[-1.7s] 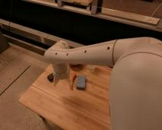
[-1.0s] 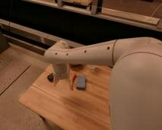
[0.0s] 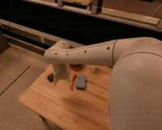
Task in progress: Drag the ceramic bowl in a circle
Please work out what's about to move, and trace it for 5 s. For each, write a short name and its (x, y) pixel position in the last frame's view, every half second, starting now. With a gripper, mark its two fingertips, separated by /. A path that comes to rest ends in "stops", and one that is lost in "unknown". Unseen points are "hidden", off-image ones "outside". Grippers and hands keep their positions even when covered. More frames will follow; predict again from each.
robot's right gripper: (57, 85)/(72, 84) (57, 85)/(72, 84) (60, 74)/(75, 76) (71, 65)/(85, 70) (78, 63)/(92, 66) (82, 58)/(95, 61) (74, 54)/(88, 55) (74, 54)/(87, 55) (69, 51)/(82, 53) (68, 52)/(81, 56) (68, 59)/(81, 61)

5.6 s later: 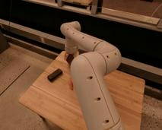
robot's right gripper: (67, 61)/(79, 63) (66, 58)/(78, 57) (63, 56)/(76, 54) (61, 60)/(73, 59) (64, 65)/(76, 63) (68, 64)/(72, 63) (68, 60)/(69, 60) (66, 60)/(67, 60) (64, 62)/(65, 62) (69, 63)/(70, 63) (72, 59)/(73, 59)

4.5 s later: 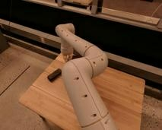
dark purple ceramic bowl: (75, 63) (78, 59) (75, 58) (72, 58) (73, 58) (73, 56) (75, 63) hidden (77, 61) hidden hidden
white paper cup: hidden hidden (94, 63) (94, 63) hidden hidden hidden hidden hidden (98, 62) hidden
robot's right gripper: (69, 63)/(70, 63) (72, 59)/(73, 59) (66, 59)/(67, 59) (65, 59)/(65, 59) (61, 57)/(62, 57) (67, 55)/(68, 55) (68, 61)/(69, 61) (75, 63)/(76, 63) (73, 59)/(74, 59) (66, 59)/(67, 59) (62, 60)/(63, 59)

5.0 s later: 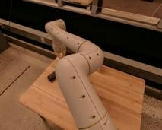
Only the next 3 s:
dark purple ceramic bowl: hidden (77, 67) hidden (82, 58) (78, 58) (71, 60) (69, 64)
robot's right gripper: (62, 60)/(63, 59) (65, 62)/(66, 61) (76, 62)/(76, 62) (76, 60)/(77, 60) (70, 59)/(70, 59) (63, 60)/(64, 60) (64, 62)/(65, 62)

